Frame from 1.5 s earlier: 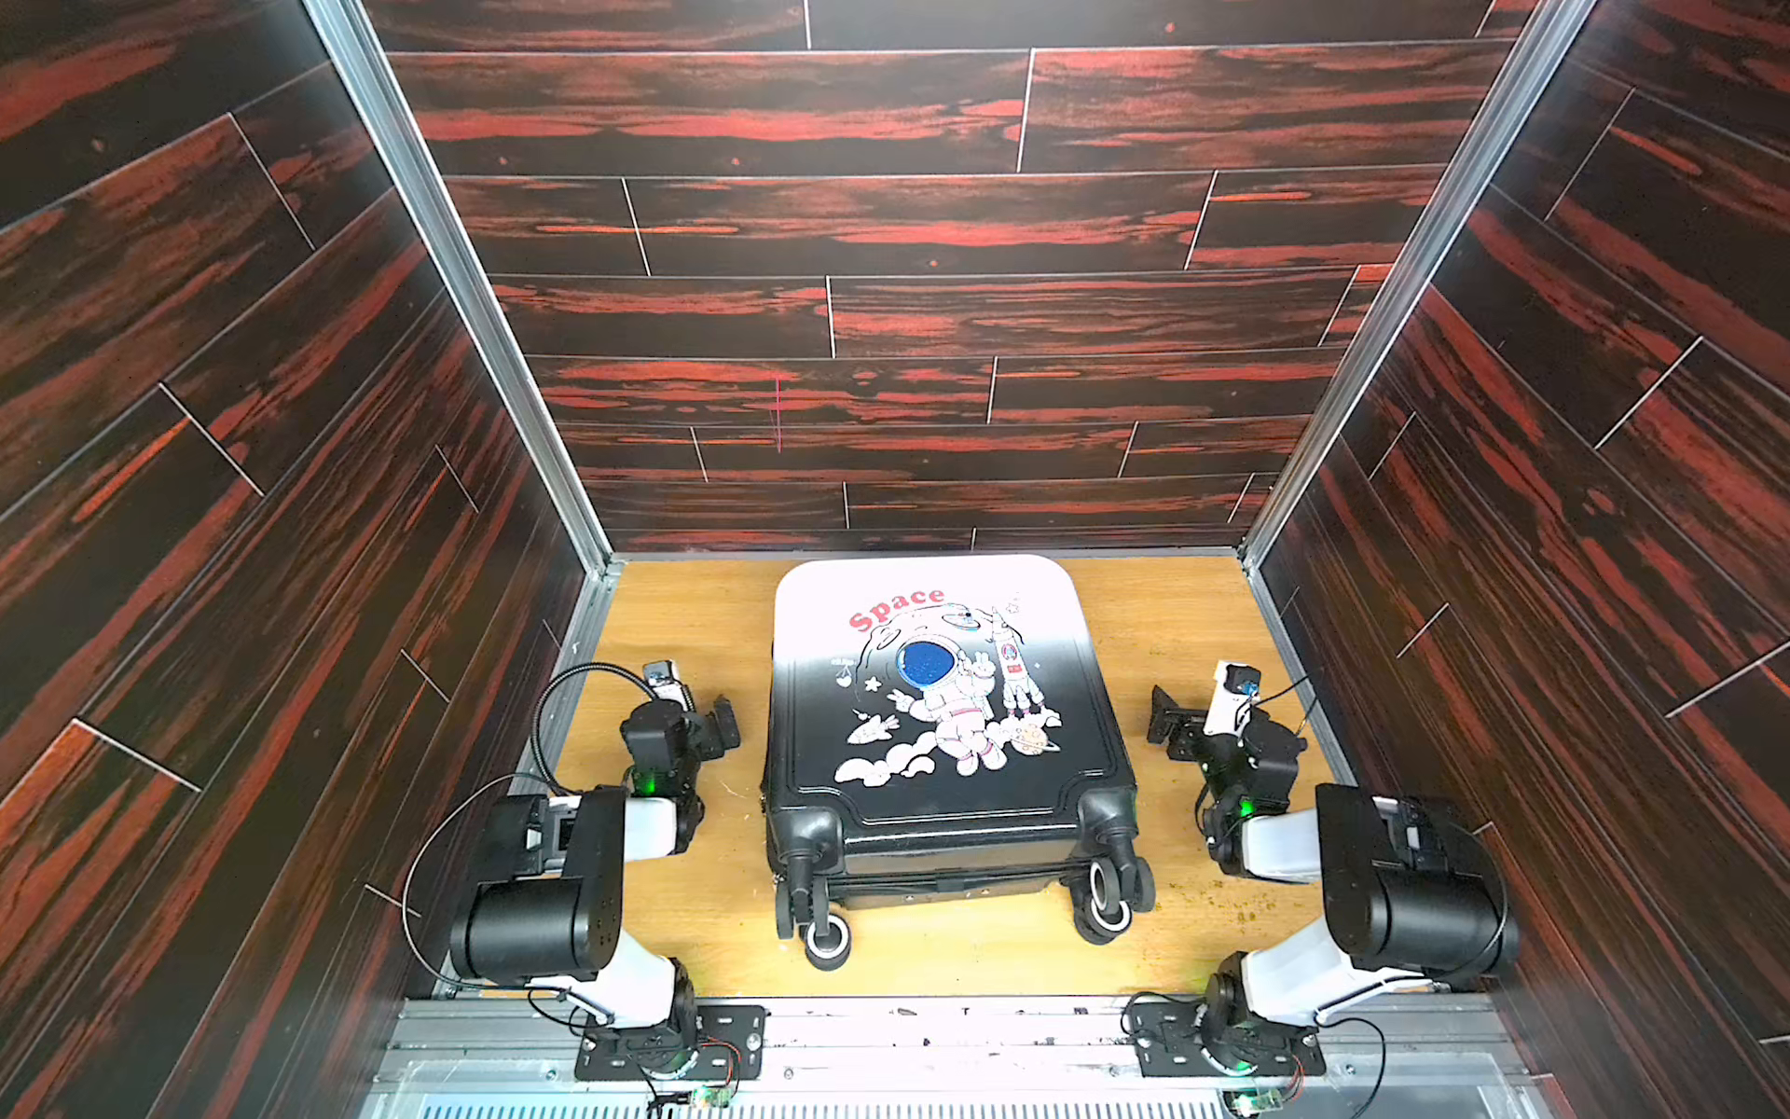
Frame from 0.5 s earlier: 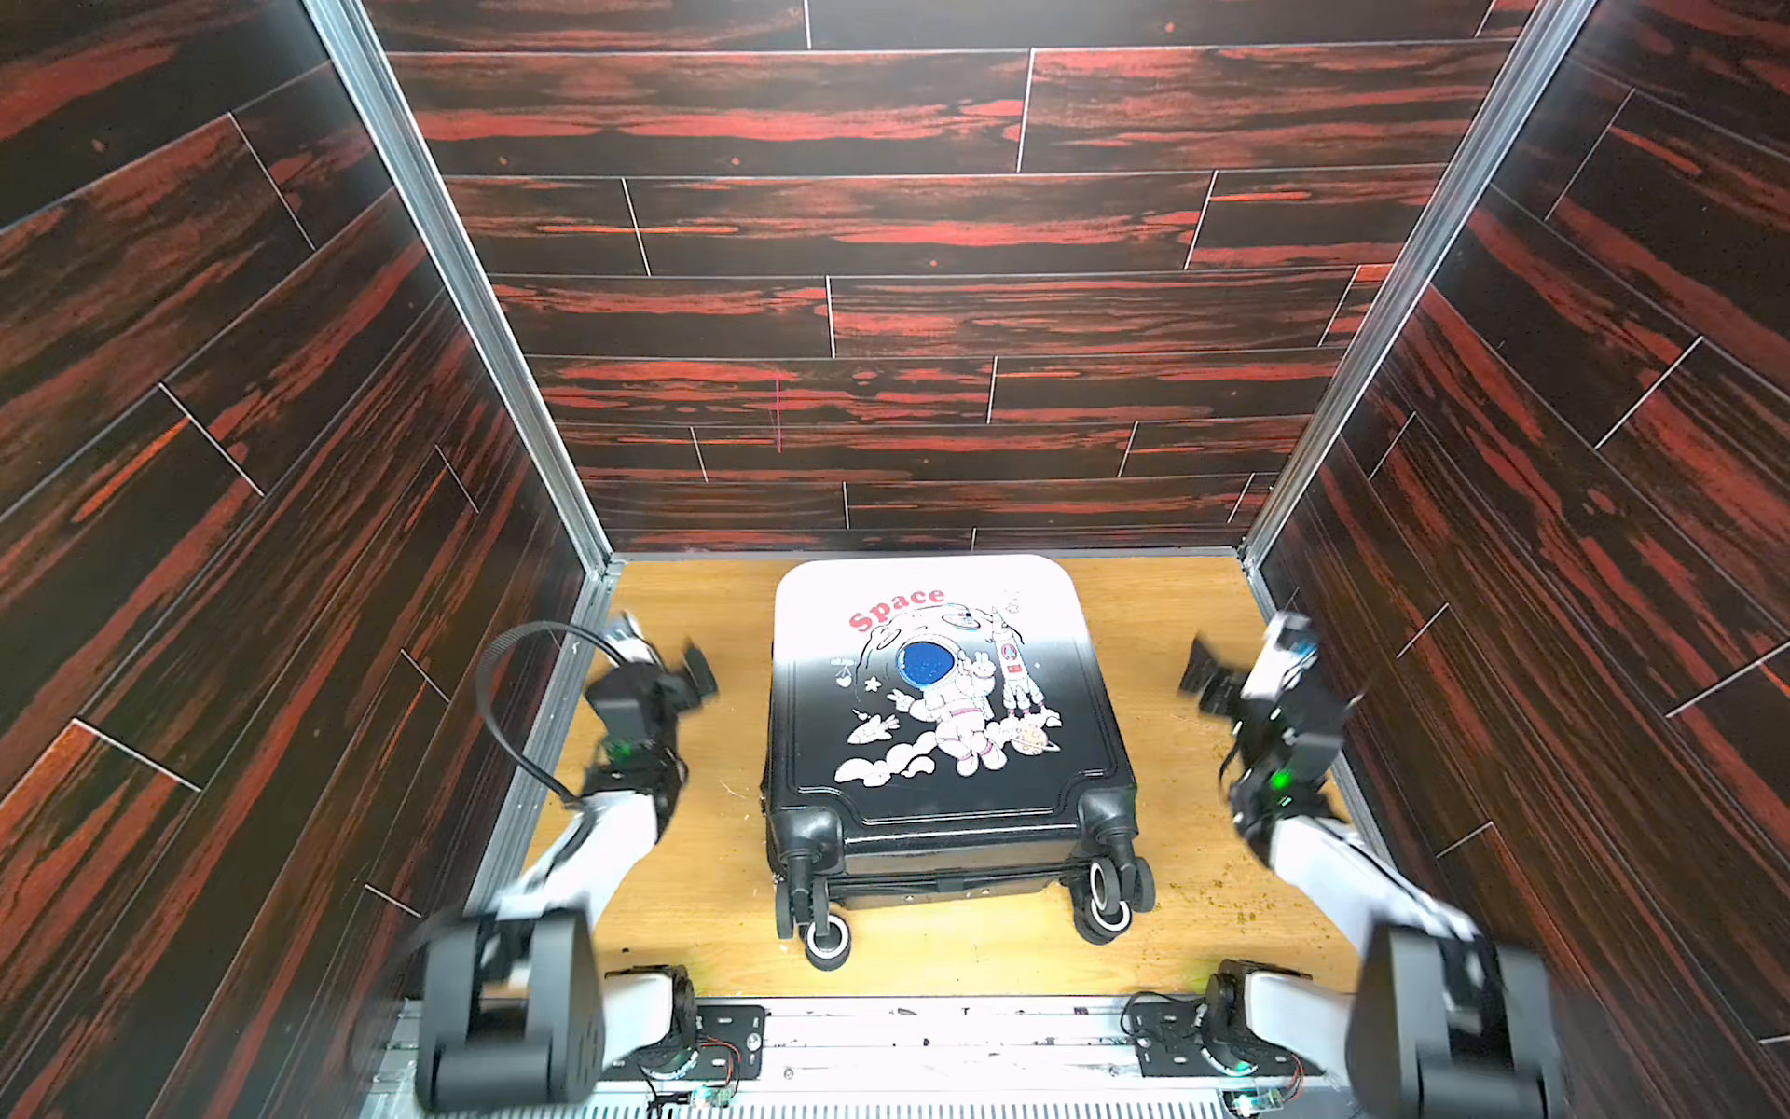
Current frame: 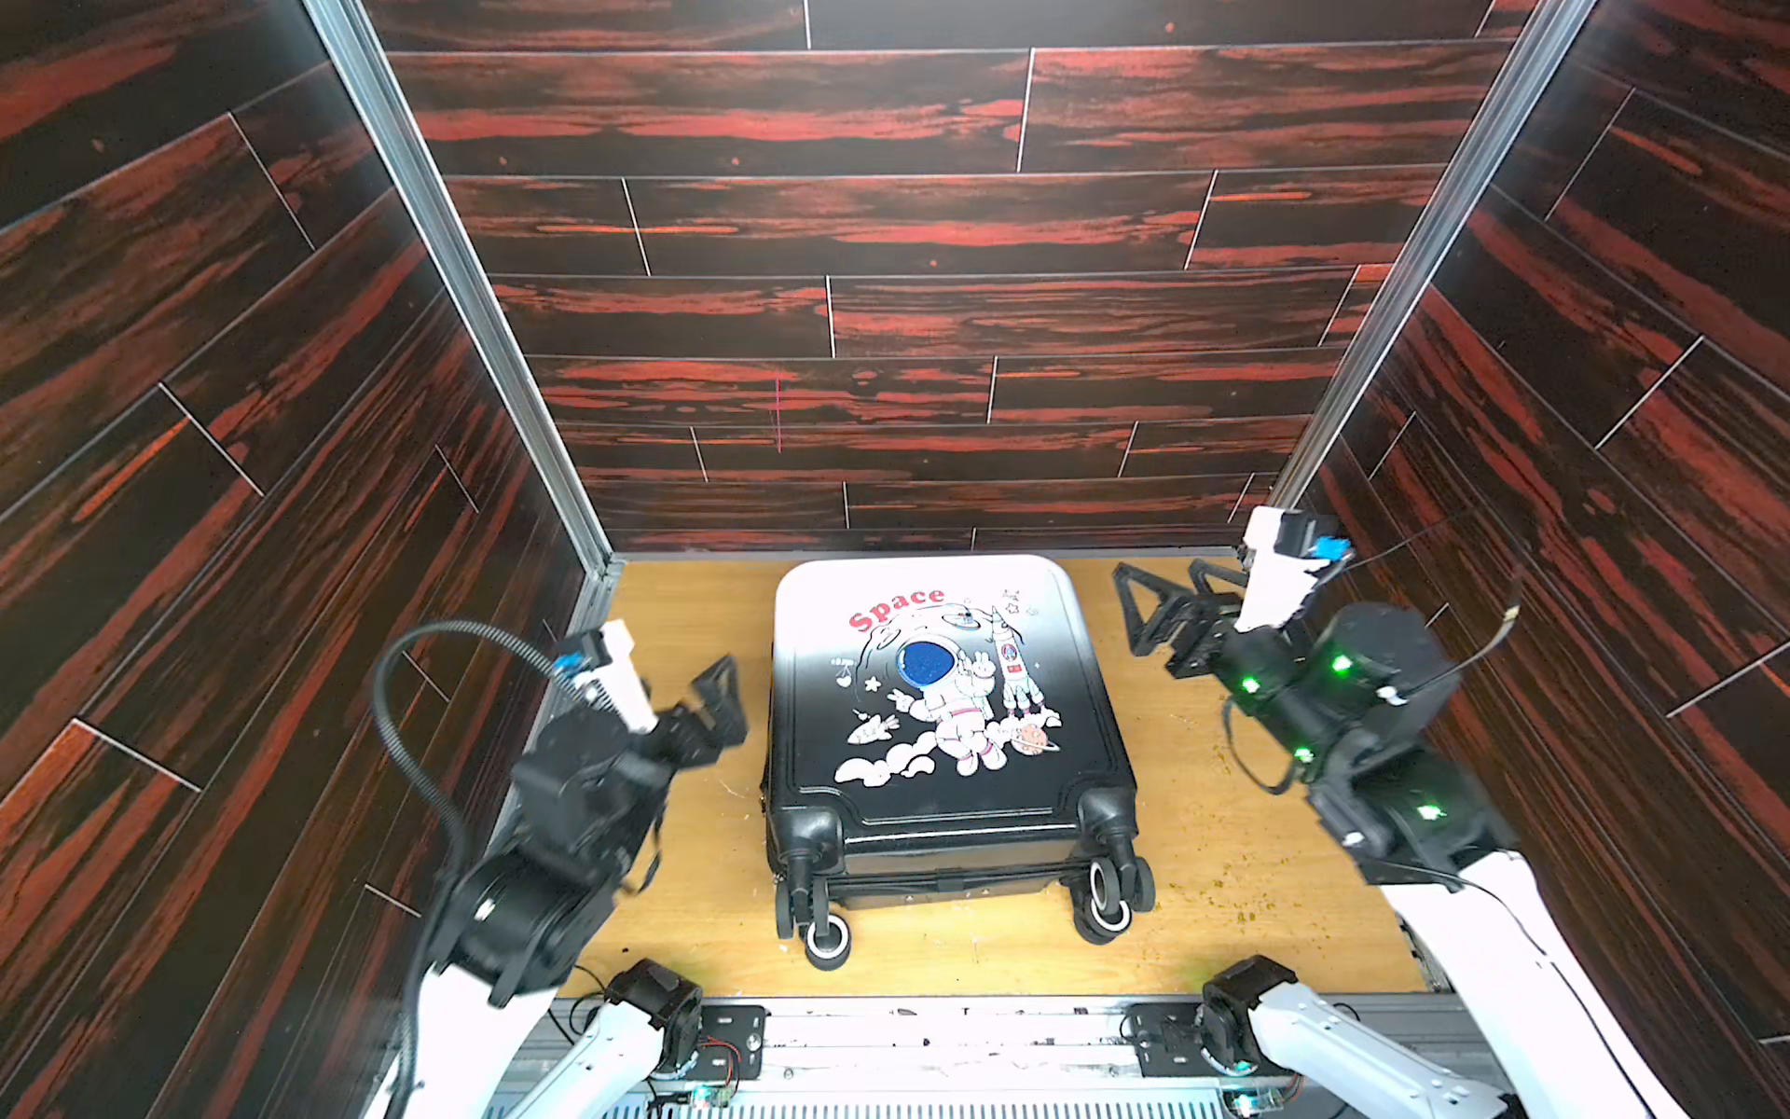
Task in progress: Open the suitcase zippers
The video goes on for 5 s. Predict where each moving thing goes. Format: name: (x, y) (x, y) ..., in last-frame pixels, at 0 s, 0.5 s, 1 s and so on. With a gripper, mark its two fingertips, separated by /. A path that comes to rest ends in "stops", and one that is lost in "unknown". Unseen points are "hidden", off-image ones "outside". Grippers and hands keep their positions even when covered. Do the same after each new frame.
astronaut print suitcase: (948, 739) (970, 719) (993, 699) (997, 682) (997, 665) (998, 648) (1000, 645) (1001, 643) (1001, 643) (1004, 642) (1034, 630)
robot's left gripper: (654, 682)/(736, 661) (743, 834)/(805, 811) (871, 852)/(943, 862) (886, 790)/(944, 810) (843, 799)/(890, 818) (838, 792)/(878, 806) (838, 770)/(863, 776) (858, 769)/(859, 769) (852, 772)/(852, 772) (888, 719)/(897, 721) (1091, 764)/(1105, 775)
robot's right gripper: (1119, 569)/(1189, 566) (978, 854)/(1032, 818) (982, 882)/(1039, 854) (1035, 726)/(1081, 730) (1036, 731)/(1071, 730) (1036, 726)/(1070, 723) (1029, 741)/(1056, 739) (999, 775)/(1022, 771) (925, 770)/(959, 776) (1021, 743)/(1067, 744) (1093, 745)/(1149, 749)

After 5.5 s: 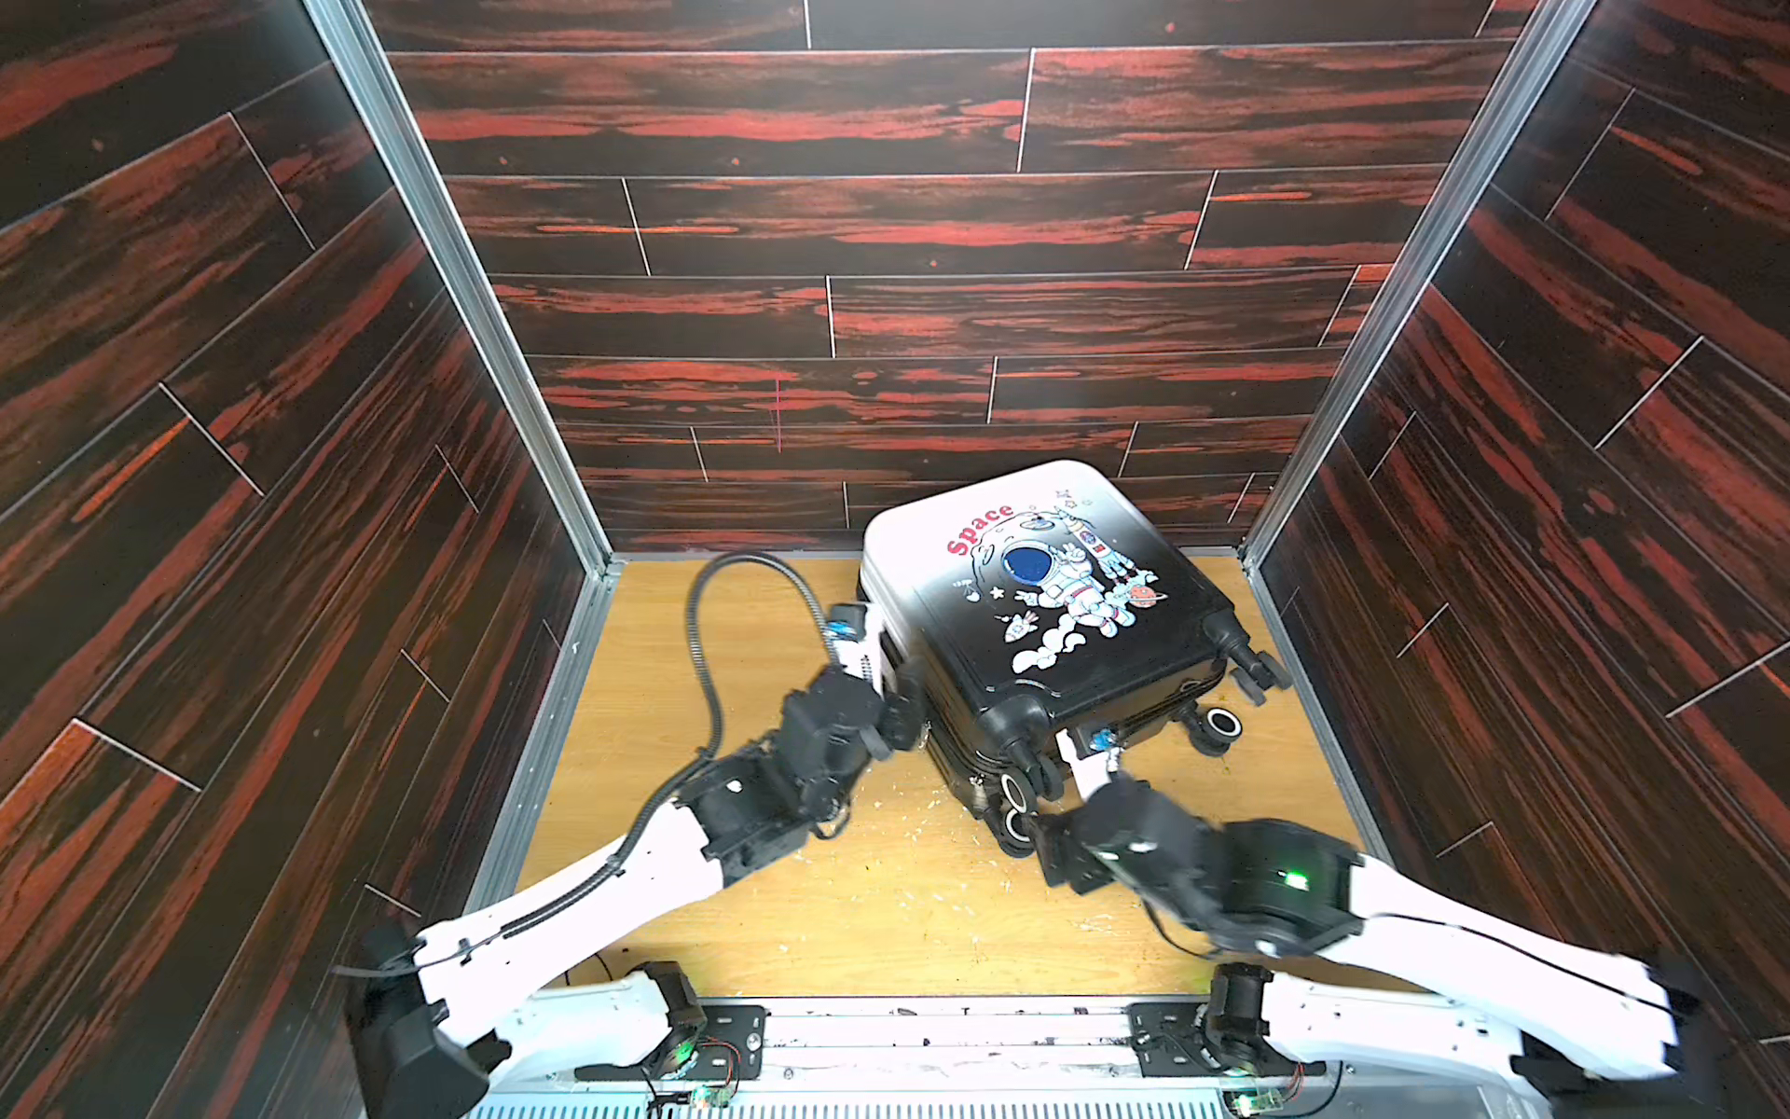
astronaut print suitcase: (1052, 632) (1052, 632) (1052, 632) (1052, 607) (1068, 601) (1088, 610) (1088, 610) (1088, 610) (1086, 611) (1077, 613) (1068, 616)
robot's left gripper: (881, 660)/(925, 666) (839, 686)/(885, 690) (781, 692)/(828, 690) (767, 699)/(814, 695) (792, 699)/(838, 697) (797, 697)/(845, 697) (795, 695)/(844, 697) (879, 748)/(928, 763) (916, 758)/(975, 787) (934, 755)/(988, 789) (954, 758)/(1003, 792)
robot's right gripper: (1028, 821)/(1092, 797) (956, 870)/(1012, 832) (950, 807)/(1008, 791) (976, 757)/(1001, 753) (1047, 756)/(1048, 756) (1086, 765)/(1116, 765) (1043, 766)/(1084, 761) (1033, 684)/(1077, 675) (1077, 730)/(1127, 734) (1040, 736)/(1070, 744) (1008, 731)/(1034, 748)

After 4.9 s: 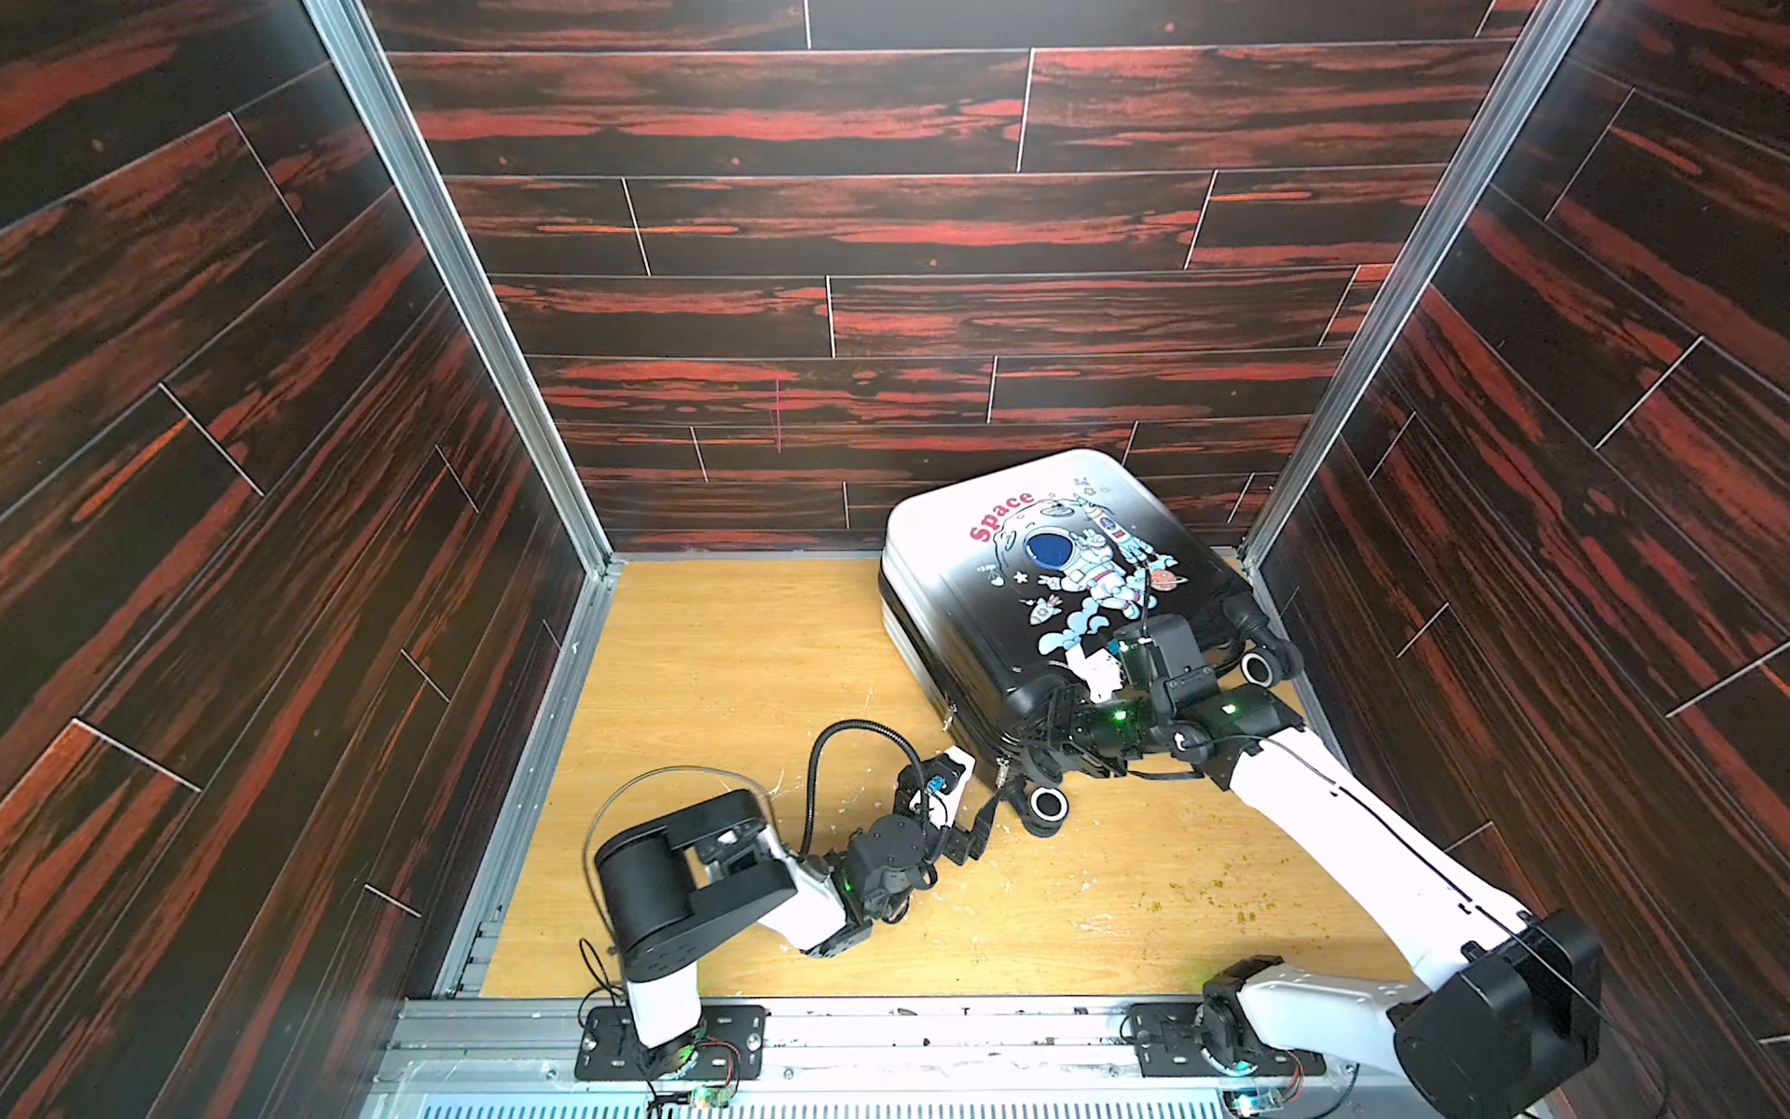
robot's left gripper: (952, 756)/(1002, 789) (953, 747)/(990, 764) (943, 747)/(983, 761) (921, 757)/(958, 771) (933, 758)/(972, 776) (947, 761)/(971, 772) (950, 761)/(955, 764) (951, 774)/(956, 777) (959, 779)/(964, 783) (998, 775)/(1002, 779) (1018, 776)/(1046, 805)
robot's right gripper: (1012, 731)/(1037, 748) (974, 730)/(999, 749) (970, 725)/(995, 745) (969, 727)/(994, 746) (967, 727)/(993, 746) (961, 723)/(985, 743) (960, 720)/(985, 740) (953, 725)/(980, 744) (940, 721)/(967, 740) stops

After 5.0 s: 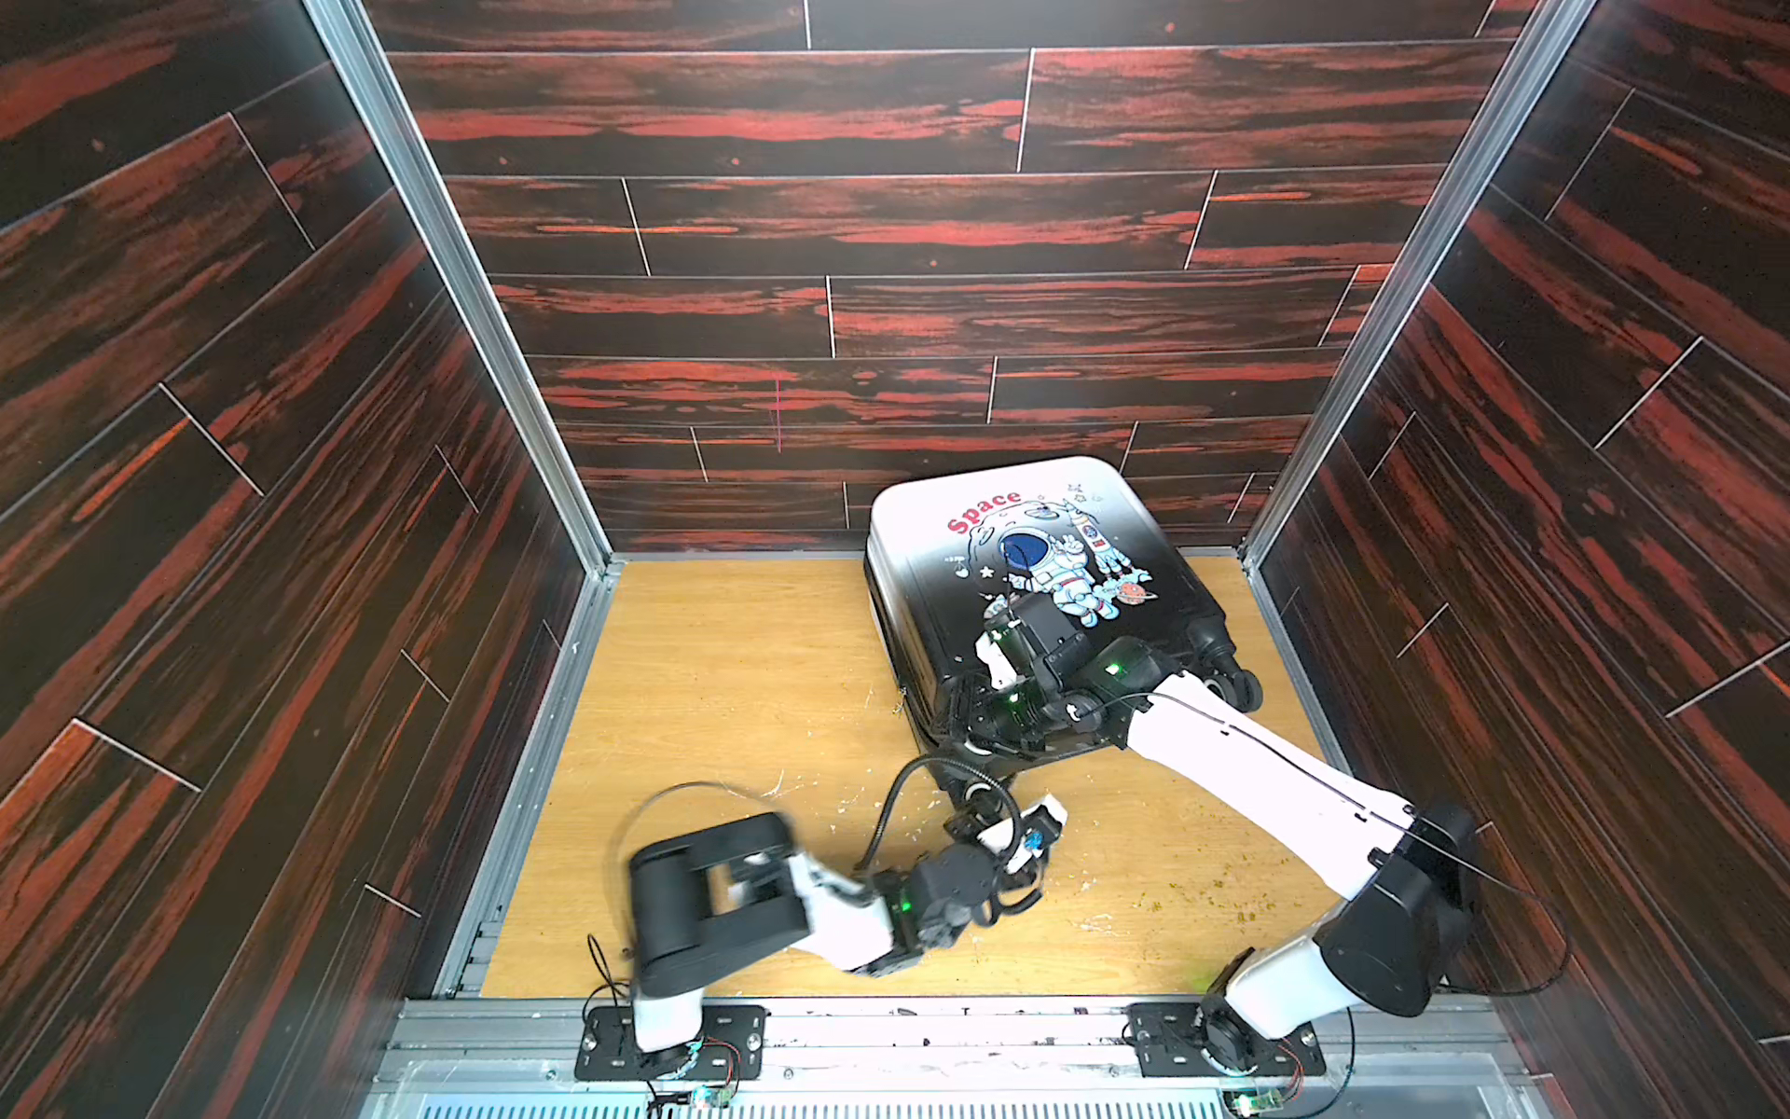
robot's left gripper: (1015, 777)/(1048, 814) (941, 778)/(1011, 833) (918, 767)/(1001, 770) (965, 767)/(1034, 752) (976, 740)/(1010, 728) (977, 739)/(1009, 725) (976, 738)/(1007, 724) stops
robot's right gripper: (933, 728)/(972, 742) (996, 690)/(1047, 696) (1071, 766)/(1119, 774) (1075, 782)/(1122, 791) (1057, 784)/(1100, 790) (1047, 780)/(1087, 770) (1027, 759)/(1068, 746) (1018, 747)/(1057, 736) (1019, 770)/(1061, 755) (1006, 751)/(1043, 738) (1025, 743)/(1027, 742)

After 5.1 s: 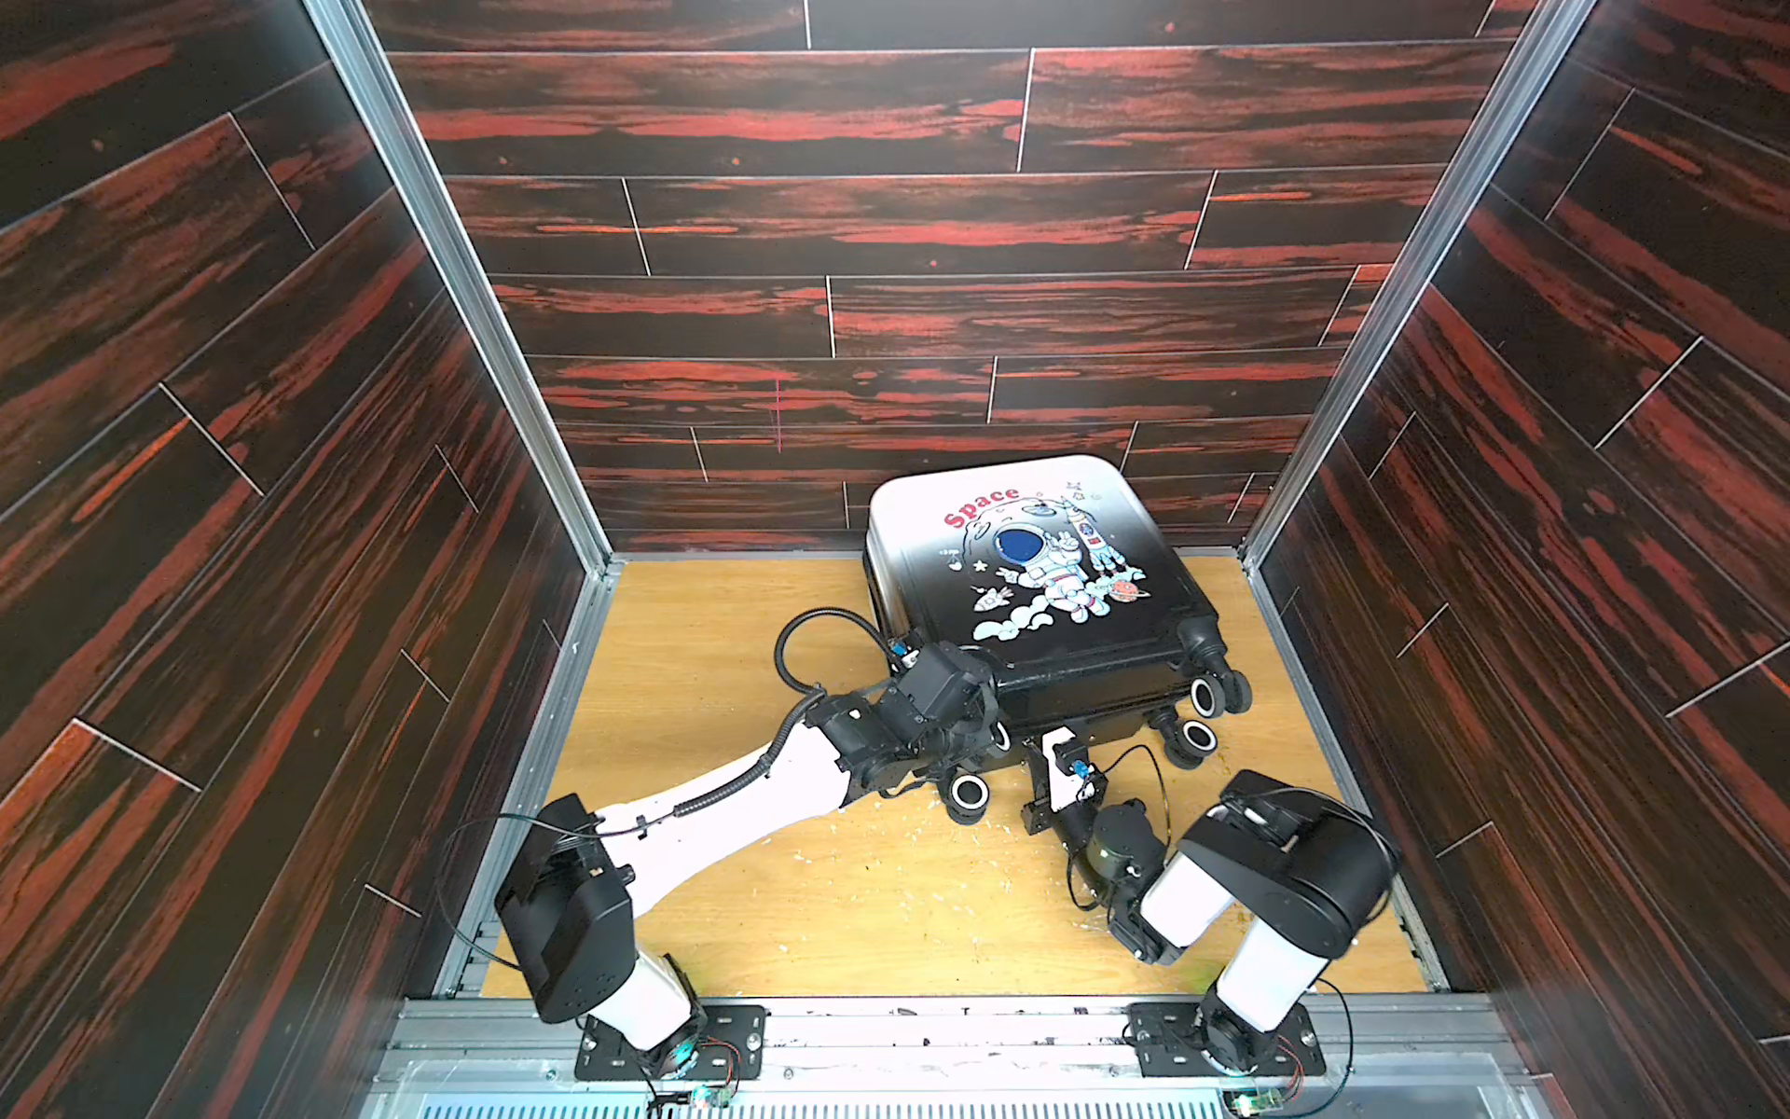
astronaut print suitcase: (1038, 618) (1004, 629) (972, 628) (940, 627) (924, 632) (902, 640) (881, 644) (857, 649) (856, 649) stops
robot's left gripper: (962, 730)/(992, 714) (873, 717)/(902, 699) (814, 690)/(844, 670) (773, 665)/(803, 643) (746, 663)/(778, 641) (719, 671)/(751, 648) (618, 697)/(694, 652) (773, 697)/(862, 699) (891, 764)/(973, 777) (926, 783)/(957, 790) (892, 766)/(931, 779)
robot's right gripper: (1028, 744)/(1029, 743) (1060, 739)/(1061, 739) (1048, 739)/(1049, 739) (1025, 722)/(1026, 721) (1038, 731)/(1039, 731) (1057, 728)/(1057, 727) (1027, 762)/(1028, 761) (975, 800)/(976, 799) (973, 797)/(974, 797) (974, 797)/(974, 796) (976, 779)/(976, 779)

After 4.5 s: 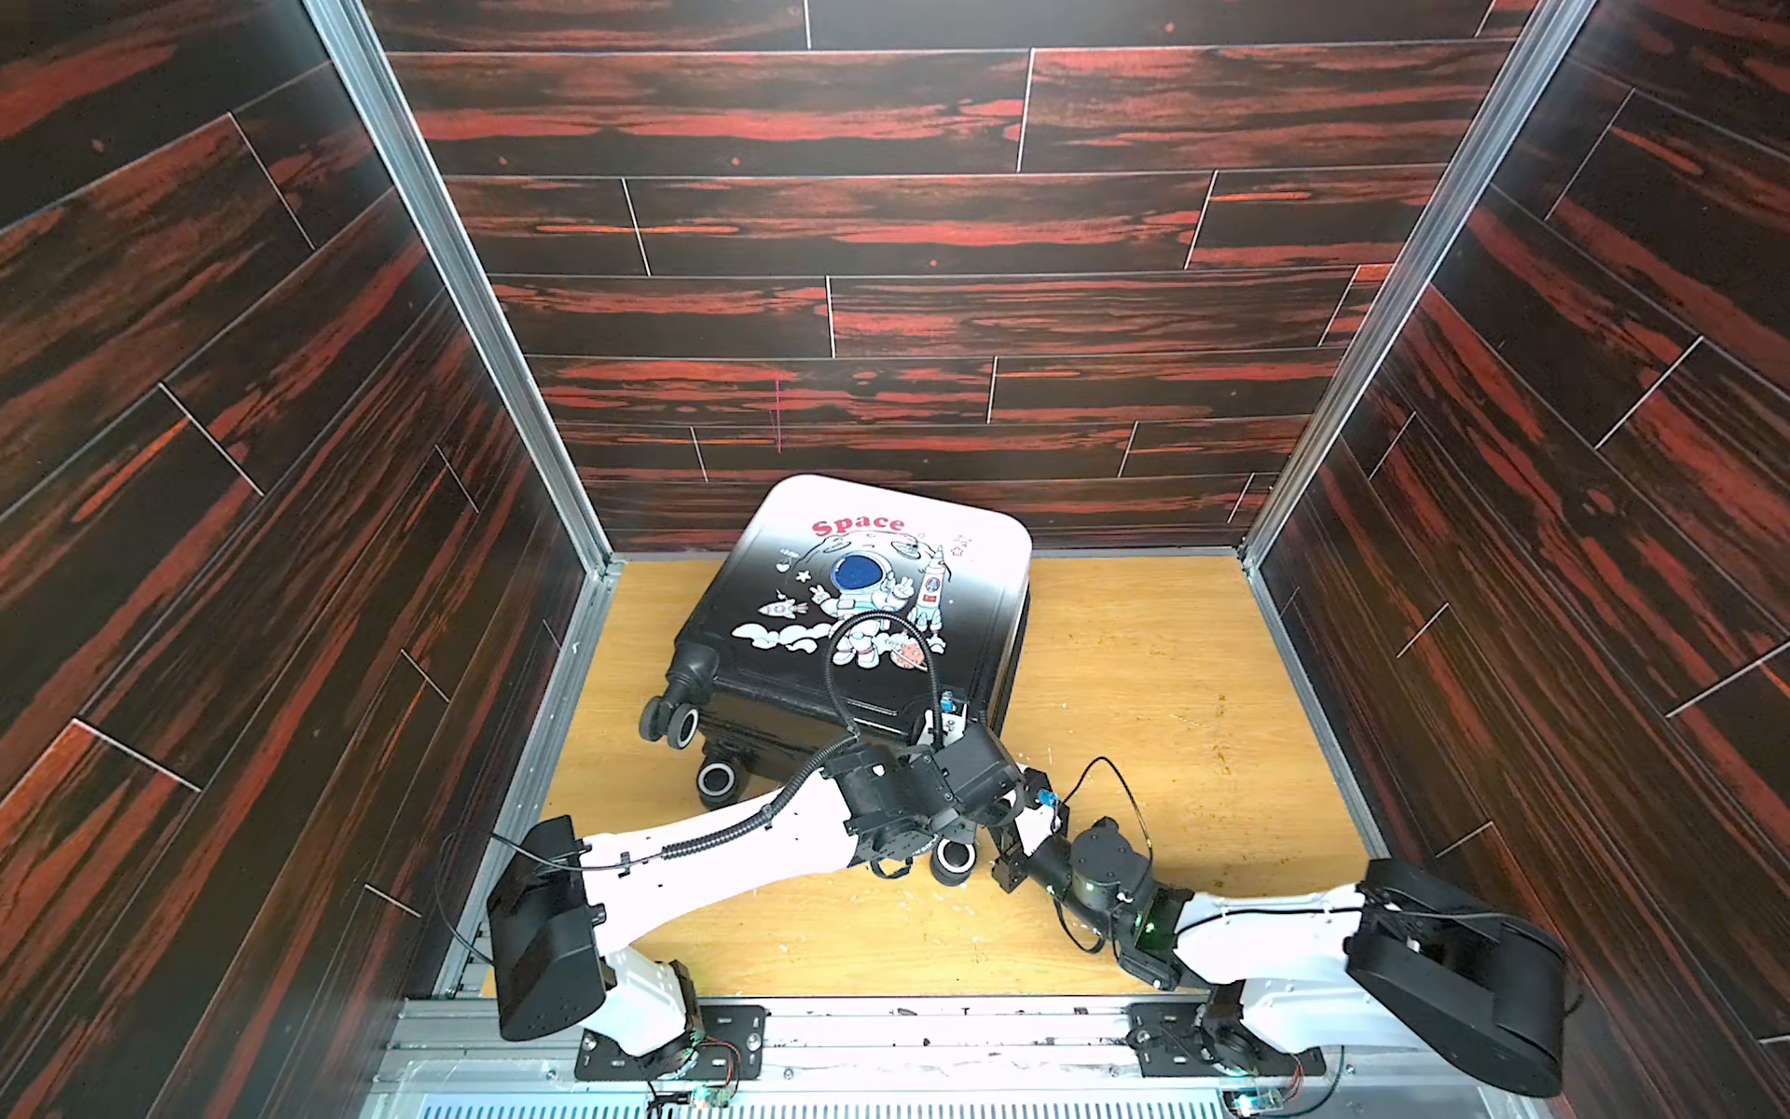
astronaut print suitcase: (856, 649) (846, 659) (836, 670) (832, 683) (861, 680) (905, 670) (929, 656) (951, 646) stops
robot's left gripper: (925, 782)/(958, 790) (890, 766)/(929, 779) (861, 778)/(899, 798) (842, 799)/(878, 822) (809, 767)/(847, 792) (778, 742)/(810, 770) (682, 680)/(768, 693) (696, 742)/(765, 704) (852, 775)/(882, 740) (911, 781)/(933, 754) (914, 786)/(934, 761)
robot's right gripper: (974, 797)/(975, 796) (976, 777)/(977, 777) (993, 710)/(993, 709) (1043, 643)/(1044, 643) (1076, 656)/(1077, 656) (1086, 716)/(1087, 716) (1010, 793)/(1011, 793) (973, 800)/(974, 800) stops

